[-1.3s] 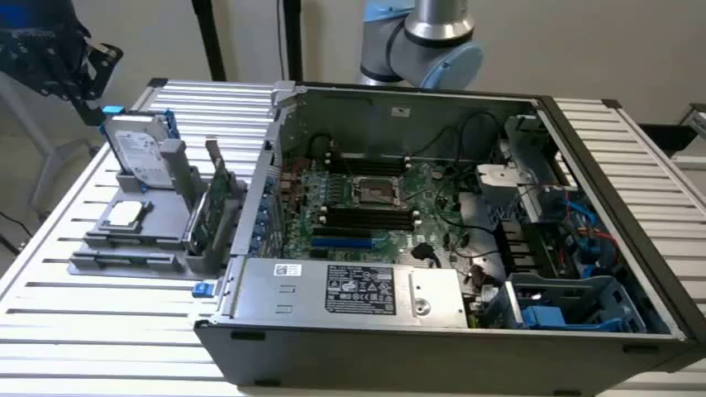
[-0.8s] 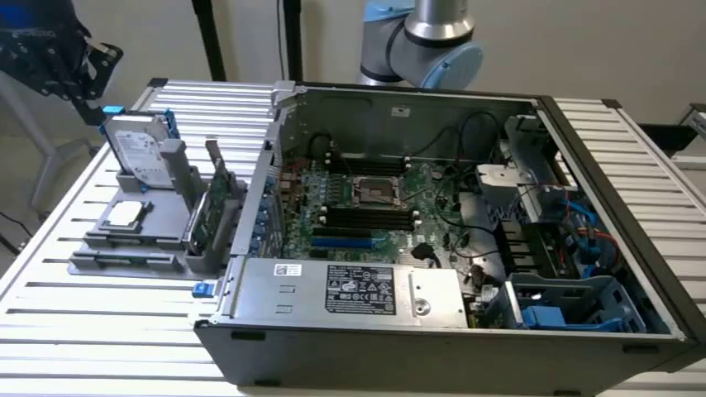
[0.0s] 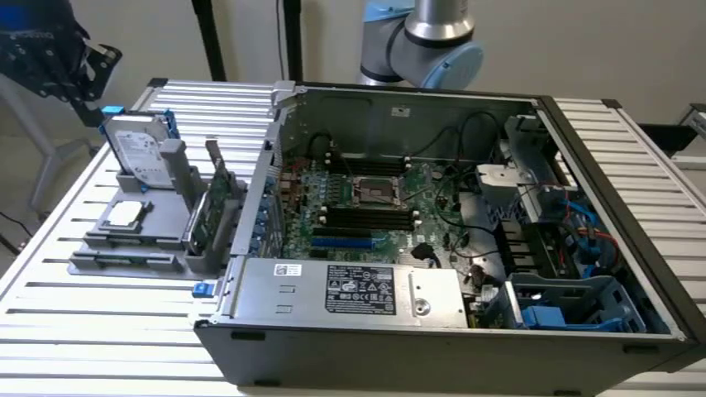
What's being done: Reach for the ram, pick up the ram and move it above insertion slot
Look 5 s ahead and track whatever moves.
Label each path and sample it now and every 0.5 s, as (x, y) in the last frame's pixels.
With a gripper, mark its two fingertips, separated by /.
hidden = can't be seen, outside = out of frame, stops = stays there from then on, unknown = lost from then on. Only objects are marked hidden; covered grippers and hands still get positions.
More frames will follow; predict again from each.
gripper: (98, 122)/(98, 122) (91, 132)/(90, 132) (80, 144)/(80, 144) (72, 156)/(71, 156) (71, 159)/(70, 159) stops

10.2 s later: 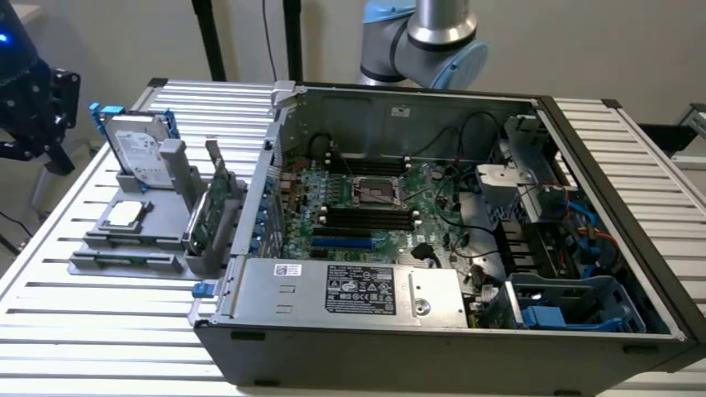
gripper: (64, 172)/(64, 172) (65, 174)/(65, 175) (67, 177)/(66, 177) (69, 180)/(69, 180) (73, 181)/(73, 182) (74, 181)/(73, 182) (80, 177)/(71, 193) (85, 180)/(73, 201) (89, 186)/(77, 207) (92, 192)/(80, 213) (95, 198)/(84, 219)

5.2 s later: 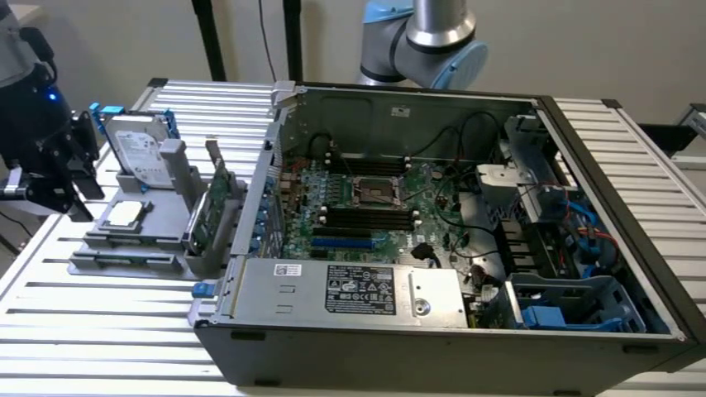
gripper: (96, 200)/(85, 221) (100, 205)/(89, 226) (107, 210)/(97, 231) (113, 215)/(103, 236) (117, 220)/(108, 240) (120, 224)/(111, 245) (123, 228)/(114, 249) (125, 232)/(117, 253) (128, 237)/(119, 257) (131, 241)/(122, 261) (133, 244)/(125, 265)

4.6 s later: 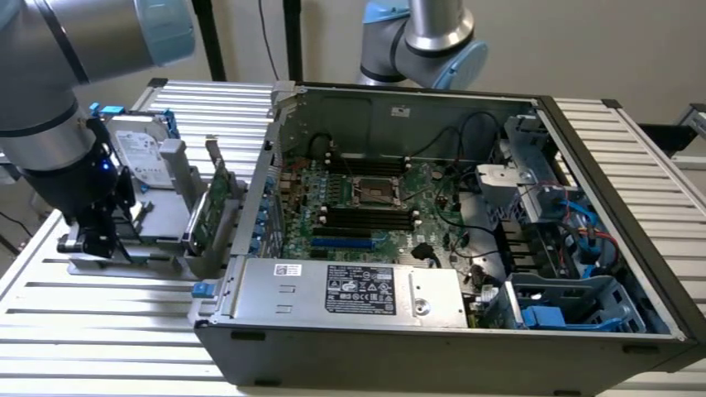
gripper: (131, 241)/(123, 262) (133, 245)/(125, 265) (136, 249)/(128, 269) (136, 251)/(128, 271) (136, 252)/(128, 272) (135, 256)/(130, 268) (133, 260)/(132, 264) (133, 261)/(132, 263) (133, 261)/(132, 263) (131, 260)/(130, 262) (128, 257)/(127, 259)

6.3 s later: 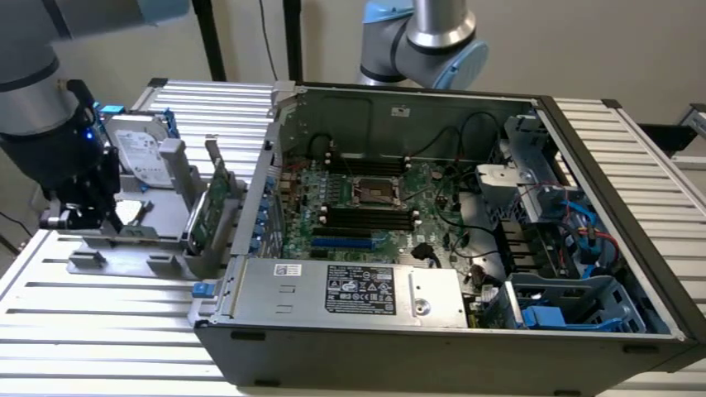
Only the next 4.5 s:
green RAM stick: (105, 229) (110, 218) (114, 207) (120, 194) (131, 180) (143, 168) (157, 157) (175, 155) (195, 153) (216, 151)
gripper: (115, 233)/(114, 235) (113, 222)/(112, 224) (120, 210)/(119, 212) (134, 198)/(133, 200) (148, 185)/(146, 187) (162, 170)/(161, 173) (176, 157)/(175, 159) (192, 154)/(192, 156) (213, 152)/(212, 154) (235, 150)/(234, 152)

